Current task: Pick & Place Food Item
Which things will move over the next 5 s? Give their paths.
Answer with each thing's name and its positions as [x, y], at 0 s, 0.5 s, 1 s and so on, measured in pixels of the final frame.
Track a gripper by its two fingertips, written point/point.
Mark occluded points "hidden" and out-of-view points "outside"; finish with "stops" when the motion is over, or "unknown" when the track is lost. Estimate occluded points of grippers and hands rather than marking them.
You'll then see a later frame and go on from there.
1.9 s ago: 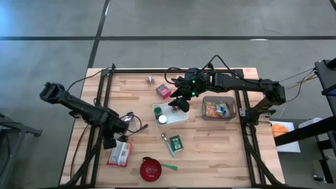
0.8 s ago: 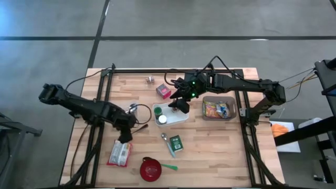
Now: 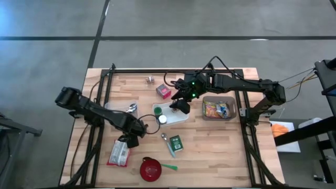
black serving spoon: [133, 133] [133, 133] [136, 136] [139, 132] [147, 123] [149, 117] [147, 112] [145, 108] [136, 108] [129, 109] [125, 111]
robot's left gripper: [133, 131]/[134, 137] [132, 133]/[133, 135] [133, 137]/[133, 137] [137, 135]/[137, 135] [148, 122]/[148, 122] [150, 119]/[150, 119] [148, 113]/[148, 113] [146, 109]/[146, 109] [141, 104]/[141, 104] [135, 105]/[135, 105] [128, 114]/[128, 114]
robot's right gripper: [170, 107]/[171, 100] [170, 107]/[171, 100] [171, 111]/[172, 103] [171, 114]/[172, 106] [169, 112]/[170, 104] stops

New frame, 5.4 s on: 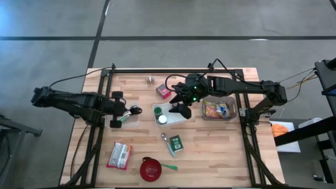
robot's left gripper: [126, 111]/[126, 111] [124, 113]/[124, 113] [128, 113]/[128, 113] [122, 113]/[122, 113] [122, 114]/[122, 114] [122, 115]/[122, 115] [123, 113]/[123, 113] [121, 113]/[121, 113] [122, 112]/[122, 112] [122, 117]/[122, 117] [127, 116]/[127, 116]

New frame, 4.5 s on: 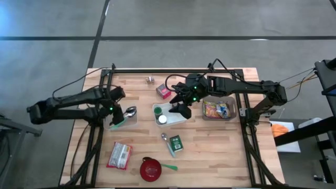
robot's left gripper: [122, 117]/[122, 117] [127, 116]/[127, 116] [125, 117]/[125, 117] [123, 119]/[123, 119] [125, 119]/[125, 119] [125, 122]/[125, 117] [124, 120]/[125, 112] [127, 110]/[132, 102] [138, 110]/[143, 114] [140, 115]/[142, 123] [141, 119]/[142, 127]

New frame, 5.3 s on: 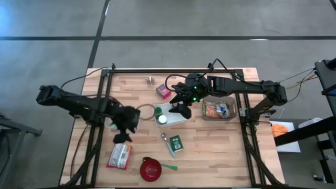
red snack packet: [119, 156] [119, 156] [119, 156] [119, 156] [119, 156] [119, 156] [119, 156] [119, 156] [120, 157] [120, 157] [131, 159]
robot's left gripper: [134, 134]/[131, 142] [125, 138]/[123, 146] [129, 143]/[129, 151] [133, 143]/[133, 151] [130, 146]/[130, 152] [128, 148]/[130, 157] [129, 146]/[132, 155] [129, 147]/[131, 153] [128, 150]/[128, 151] [131, 153]/[131, 153] [136, 156]/[136, 156]

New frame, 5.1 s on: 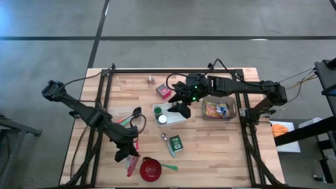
red snack packet: [133, 159] [140, 153] [147, 149] [148, 146] [149, 147] [149, 148] [149, 148] [146, 150] [144, 150] [152, 144] [164, 137]
robot's left gripper: [138, 156]/[138, 156] [141, 150]/[141, 150] [145, 143]/[145, 143] [145, 139]/[145, 139] [146, 142]/[146, 142] [146, 142]/[146, 142] [147, 140]/[147, 140] [147, 140]/[147, 140] [147, 139]/[147, 139] [149, 138]/[148, 139] [154, 129]/[149, 134]
robot's right gripper: [168, 111]/[168, 103] [167, 121]/[162, 111] [169, 128]/[162, 117] [163, 131]/[156, 121] [155, 132]/[149, 121] [155, 137]/[148, 128] [159, 142]/[151, 133] [156, 141]/[153, 137] [155, 139]/[155, 139] [156, 139]/[156, 139] [162, 136]/[162, 136]

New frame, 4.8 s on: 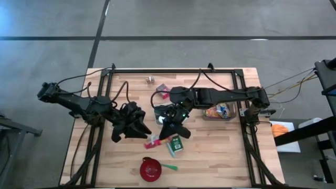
red snack packet: [159, 140] [170, 132] [182, 125] [193, 117] [195, 120] [196, 122] [195, 122] [196, 123] [196, 123] [197, 126] [196, 128]
robot's left gripper: [151, 134]/[147, 138] [151, 123]/[149, 127] [142, 115]/[141, 120] [140, 112]/[139, 117] [139, 110]/[139, 115] [139, 110]/[139, 115] [139, 110]/[139, 116] [139, 113]/[138, 118] [138, 116]/[137, 121] stops
robot's right gripper: [160, 139]/[160, 139] [170, 128]/[170, 128] [185, 119]/[185, 119] [193, 114]/[193, 114] [198, 111]/[198, 111] [197, 112]/[198, 111] [194, 116]/[190, 107] [194, 118]/[189, 109] [196, 121]/[192, 113] [198, 122]/[195, 117] [198, 122]/[197, 121]

